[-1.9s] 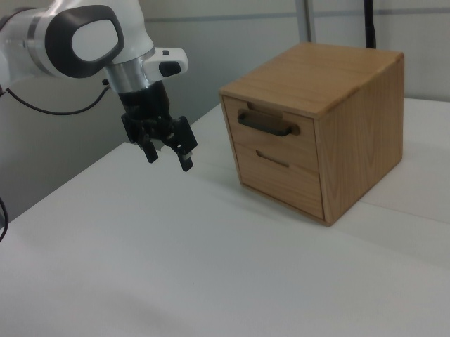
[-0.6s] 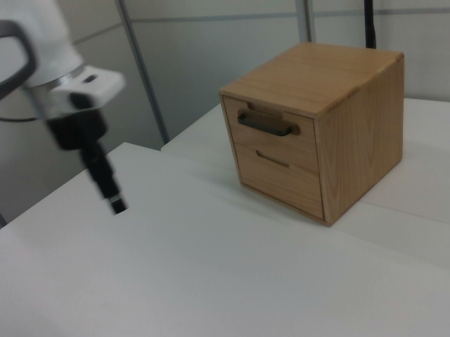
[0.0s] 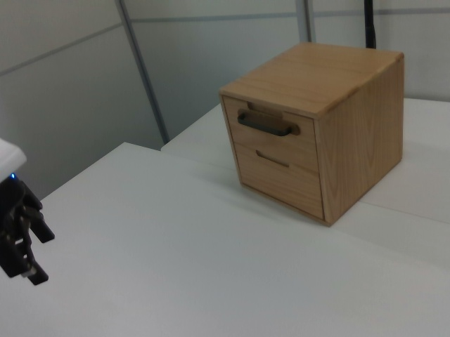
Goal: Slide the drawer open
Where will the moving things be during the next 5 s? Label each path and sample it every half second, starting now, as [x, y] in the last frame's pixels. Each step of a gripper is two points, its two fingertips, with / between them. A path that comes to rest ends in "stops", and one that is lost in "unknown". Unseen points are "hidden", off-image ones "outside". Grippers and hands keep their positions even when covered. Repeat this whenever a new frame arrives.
wooden drawer with black handle: [308, 110] [308, 110] [308, 110] [308, 110] [308, 110] [308, 110] [308, 110] [308, 110] [307, 110] [297, 119] [285, 130]
gripper: [44, 282]/[51, 243] [87, 265]/[110, 221] [126, 223]/[143, 182] [192, 179]/[205, 143] [237, 161]/[245, 126] [255, 154]/[259, 120] [264, 153]/[266, 122] [268, 137]/[268, 125] [267, 135]/[267, 126] [252, 146]/[253, 138] [239, 162]/[241, 154]

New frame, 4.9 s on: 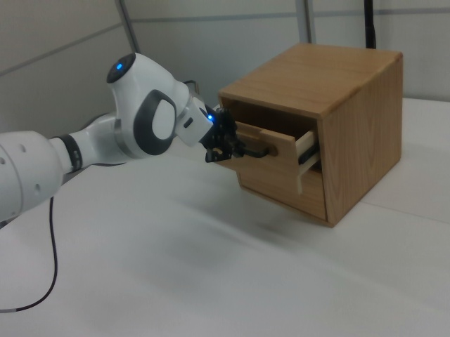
wooden drawer with black handle: [290, 126] [274, 140] [259, 153] [250, 161] stops
gripper: [244, 156]/[246, 148] [222, 178]/[225, 171] [198, 188]/[202, 181] [182, 195]/[186, 188] [179, 190]/[182, 186] [174, 165]/[182, 144] [176, 161]/[168, 138] [181, 163]/[154, 154] [190, 170]/[158, 164] [192, 172]/[160, 167] [195, 173]/[162, 167]

